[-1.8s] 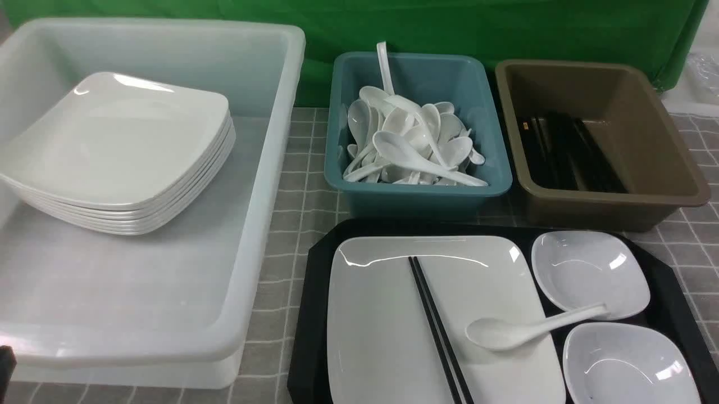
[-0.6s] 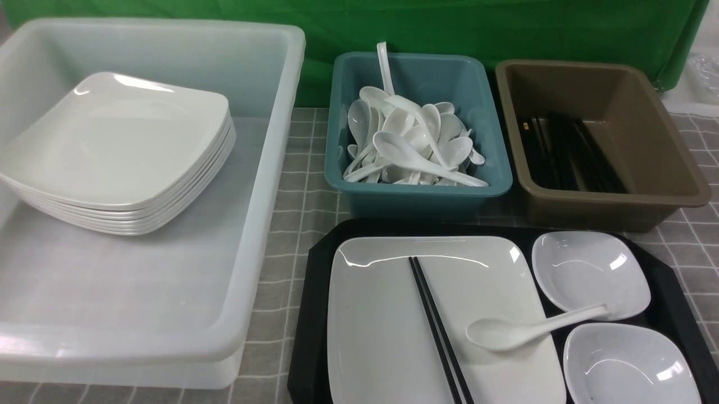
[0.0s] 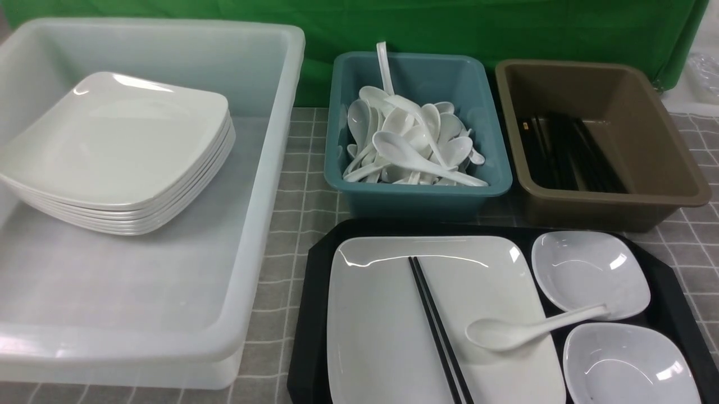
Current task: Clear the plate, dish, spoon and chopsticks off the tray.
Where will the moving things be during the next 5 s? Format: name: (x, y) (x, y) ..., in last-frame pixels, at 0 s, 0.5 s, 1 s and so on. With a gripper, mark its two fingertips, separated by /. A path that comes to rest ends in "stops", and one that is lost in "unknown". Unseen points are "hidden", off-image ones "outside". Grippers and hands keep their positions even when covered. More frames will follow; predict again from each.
pair of black chopsticks: (443, 336) (443, 336) (443, 336) (443, 336) (443, 336) (474, 273) (521, 189) (590, 65) (558, 153) (558, 153) hidden
robot's left gripper: outside (0, 136)/(0, 136) (235, 246)/(235, 246) (248, 267)/(249, 267) (250, 260)/(250, 260) (253, 253)/(254, 253) (270, 214)/(271, 214) (271, 212)/(272, 212) (278, 214)/(278, 214) (474, 206)/(474, 206) (556, 285)/(567, 303)
robot's right gripper: outside outside (606, 306)/(611, 304) (461, 382)/(501, 361) outside/(476, 391) outside/(461, 400) (533, 164)/(548, 161) (580, 104)/(597, 104) (614, 135)/(634, 133) outside outside

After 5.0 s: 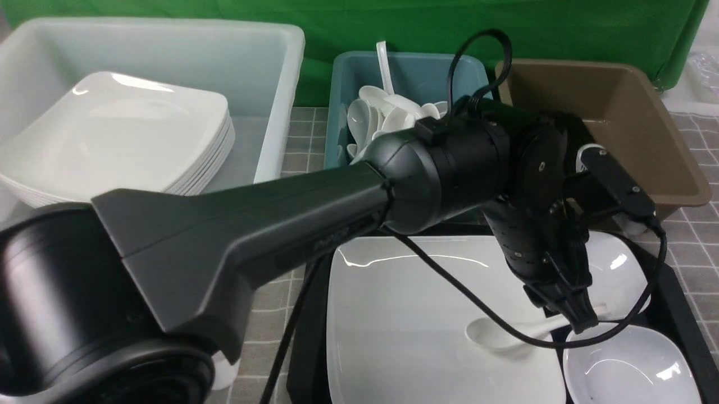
white soup spoon: (528, 329) (529, 331) (519, 258) (509, 184) (456, 159) (402, 135) (406, 142) stops
small white dish: (629, 369) (629, 369) (629, 369) (629, 369) (629, 369) (629, 369) (629, 369) (629, 369) (629, 369) (637, 361) (648, 350)
robot's left gripper: (556, 285)/(567, 303) (538, 304)/(557, 342) (535, 319)/(541, 330) (527, 162)/(537, 170) (433, 44)/(443, 47) (387, 62)/(419, 70) (370, 32)/(371, 33) (330, 225)/(331, 225) (374, 261)/(375, 261) (413, 287)/(413, 287) (400, 278)/(400, 278)
robot's right gripper: outside outside outside outside outside outside (677, 399)/(700, 382) outside outside/(623, 402) outside outside

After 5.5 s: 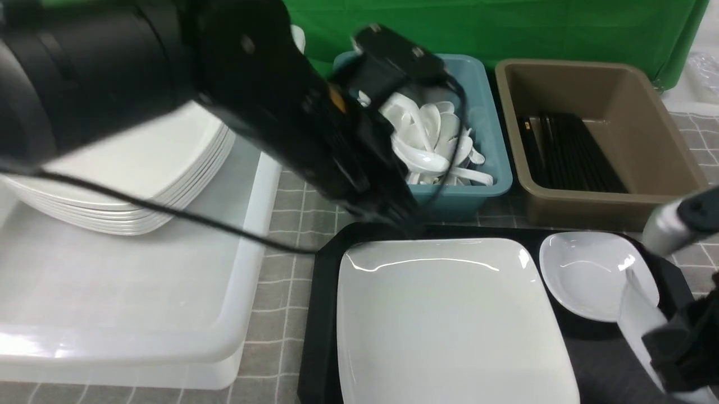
small white dish: (658, 339) (409, 242) (160, 146) (155, 211) (150, 275) (149, 288) stops
small white dish: (599, 276) (599, 276) (599, 276) (599, 276) (599, 276) (599, 276) (599, 276) (600, 276) (610, 279) (612, 237) (479, 156)
robot's left gripper: (395, 202)/(395, 203) (127, 82)/(128, 82) outside outside outside (212, 151)/(212, 151) (346, 272)/(346, 272) (357, 244)/(357, 244) (397, 189)/(397, 189) (391, 183)/(391, 183) (220, 113)/(220, 113)
robot's right gripper: (658, 343)/(665, 340) (465, 185)/(471, 181) (132, 161)/(139, 155) (129, 249)/(138, 240) (160, 239)/(182, 216) (534, 62)/(537, 60) (604, 324)/(630, 300) (580, 335)/(606, 304) (580, 316)/(589, 305) (619, 286)/(624, 281) (533, 177)/(539, 172)

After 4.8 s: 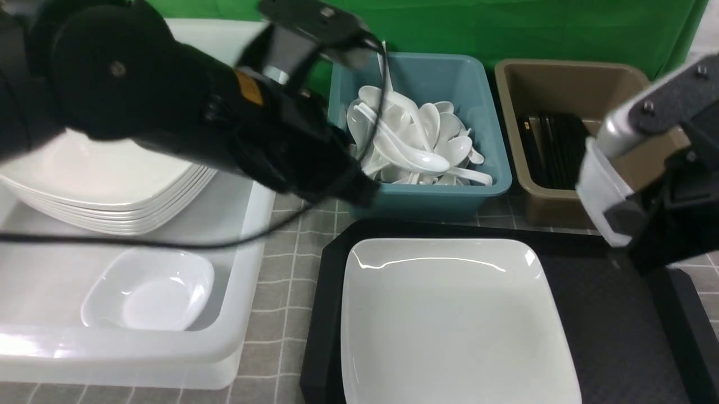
small white dish: (609, 193) (283, 101) (204, 196) (155, 263) (149, 286) stops
large white square plate: (456, 333) (456, 333) (456, 333) (456, 333) (456, 333) (456, 333) (456, 333) (456, 333) (448, 328) (448, 276) (455, 197)
robot's left gripper: (345, 169)/(346, 169) (21, 110)/(21, 110) outside outside outside (243, 224)/(244, 224) (411, 352)/(411, 353) (434, 335)/(434, 336) (429, 334)/(429, 334) (392, 288)/(393, 289) (329, 167)/(329, 167)
robot's right gripper: (614, 215)/(620, 210) (298, 137)/(304, 131) (117, 235)/(122, 228) (126, 285)/(141, 265) (181, 216)/(193, 199) (558, 101)/(560, 100) (615, 386)/(621, 387) (577, 380)/(612, 392) (544, 384)/(563, 388) (565, 330)/(570, 330) (586, 236)/(591, 237)

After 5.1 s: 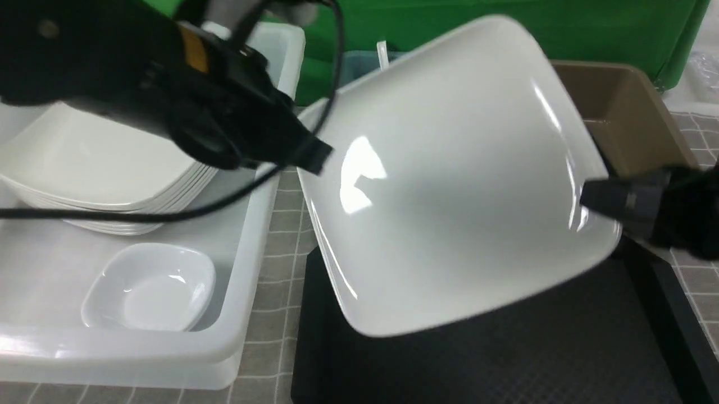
large white square plate: (456, 182) (276, 102) (95, 22) (103, 53) (121, 94) (117, 129) (108, 134) stops
robot's left gripper: (293, 143)/(293, 143) outside outside outside outside outside outside (185, 126)/(186, 126) (222, 135)/(222, 135) (206, 171)/(207, 172) (229, 124)/(230, 124)
robot's right gripper: (592, 195)/(596, 196) outside (216, 0)/(220, 4) (211, 80)/(214, 83) (210, 88)/(222, 100) (207, 88)/(222, 102) (235, 107)/(242, 109) (481, 63)/(483, 62) (504, 94)/(507, 93) stops

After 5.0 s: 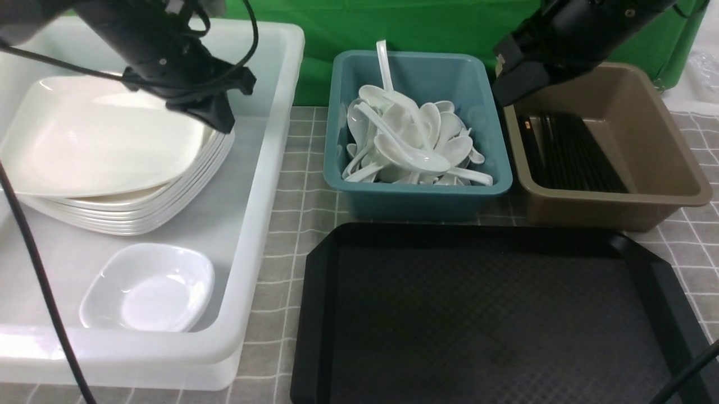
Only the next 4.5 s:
robot's left gripper: (229, 124)/(230, 124) (185, 170)/(185, 170) (169, 120)/(170, 120) (155, 183)/(155, 183) (143, 141)/(144, 141) (138, 56)/(139, 56) (26, 213)/(26, 213) (44, 268)/(44, 268) (22, 240)/(22, 241) outside
robot's right gripper: (501, 95)/(504, 94) (498, 94)/(500, 93) (496, 94)/(499, 93) (493, 94)/(496, 93) (491, 93)/(494, 92) outside outside outside outside outside

